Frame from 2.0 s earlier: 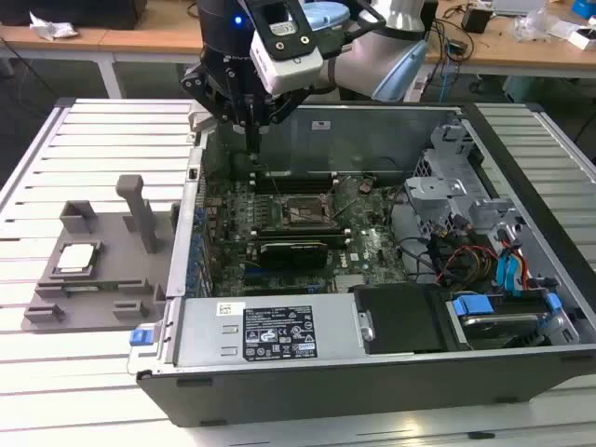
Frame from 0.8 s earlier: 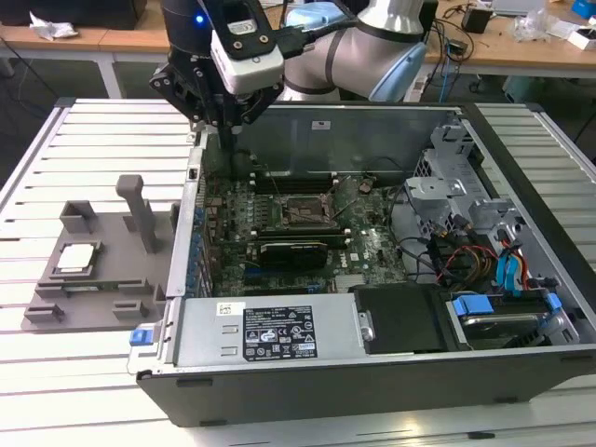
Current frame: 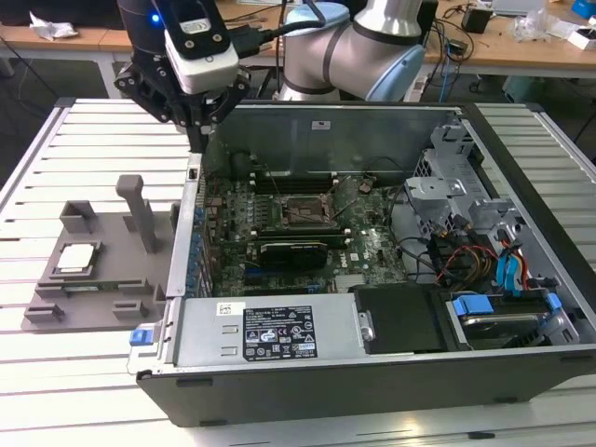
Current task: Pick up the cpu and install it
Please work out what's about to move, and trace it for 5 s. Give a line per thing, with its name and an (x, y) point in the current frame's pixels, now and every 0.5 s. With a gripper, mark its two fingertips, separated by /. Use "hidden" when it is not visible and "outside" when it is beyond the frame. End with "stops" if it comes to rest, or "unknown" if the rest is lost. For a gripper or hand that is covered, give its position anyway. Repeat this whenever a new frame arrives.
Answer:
gripper: (204, 153)/(203, 153) (190, 153)/(189, 153) (180, 153)/(179, 153) (171, 153)/(170, 153) (158, 153)/(157, 153) (146, 153)/(145, 153) (134, 153)/(134, 153) (122, 153)/(122, 153) (112, 154)/(112, 154) (95, 154)/(95, 154) (82, 154)/(82, 154)

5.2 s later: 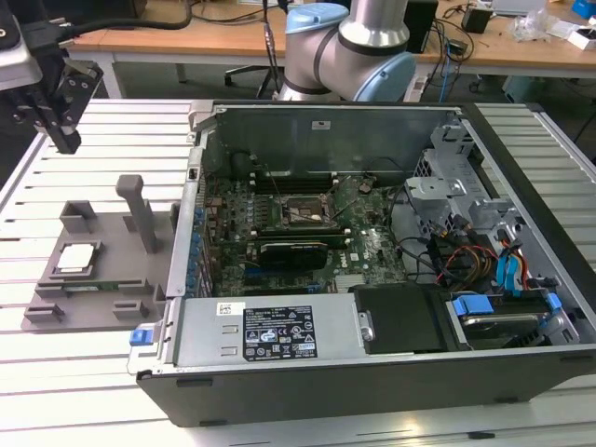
gripper: (79, 154)/(78, 154) (68, 154)/(68, 154) (60, 154)/(60, 154) (56, 154)/(55, 154) (53, 154)/(52, 154) (46, 154)/(45, 154) (35, 154)/(35, 154) (25, 155)/(24, 154) (13, 155)/(12, 155) (0, 155)/outside (0, 155)/outside

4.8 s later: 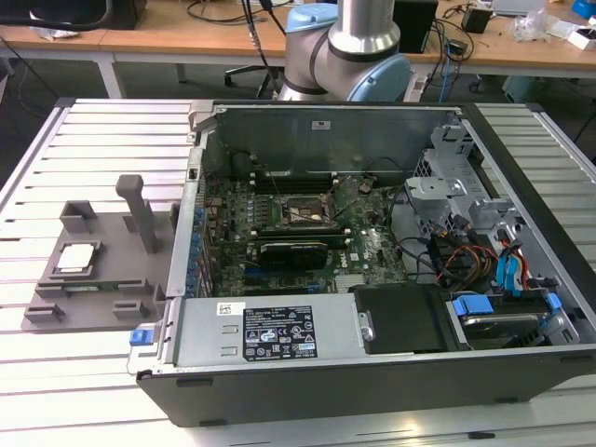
gripper: (0, 155)/outside outside outside (0, 155)/outside (14, 155)/outside (19, 156)/outside (20, 158)/outside (20, 158)/outside (28, 161)/outside (31, 164)/outside (35, 168)/outside

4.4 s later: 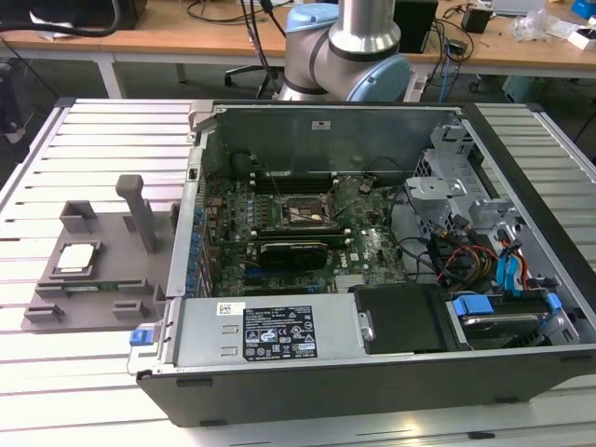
gripper: (31, 163)/outside (34, 167)/outside (36, 169)/outside (37, 172)/outside (38, 173)/outside (39, 175)/outside (40, 176)/outside (41, 178)/outside (44, 180)/outside stops

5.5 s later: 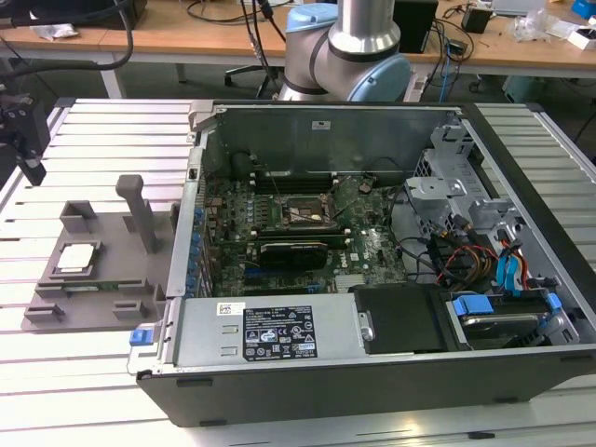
gripper: (46, 185)/(1, 187) (47, 186)/(2, 188) (48, 187)/(3, 189) (49, 188)/(4, 190) (51, 190)/(6, 192) (52, 192)/(8, 194) (53, 192)/(9, 194) (54, 193)/(10, 195) (55, 195)/(11, 197) stops

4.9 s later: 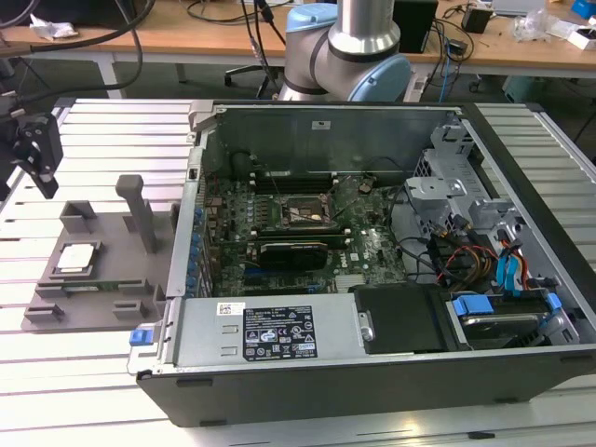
gripper: (58, 197)/(14, 199) (59, 198)/(16, 200) (60, 200)/(17, 202) (60, 200)/(17, 202) (61, 201)/(18, 203) (63, 203)/(21, 205) (64, 204)/(22, 206) (66, 205)/(23, 207) (66, 206)/(24, 209) (68, 208)/(26, 210) (75, 212)/(34, 215)

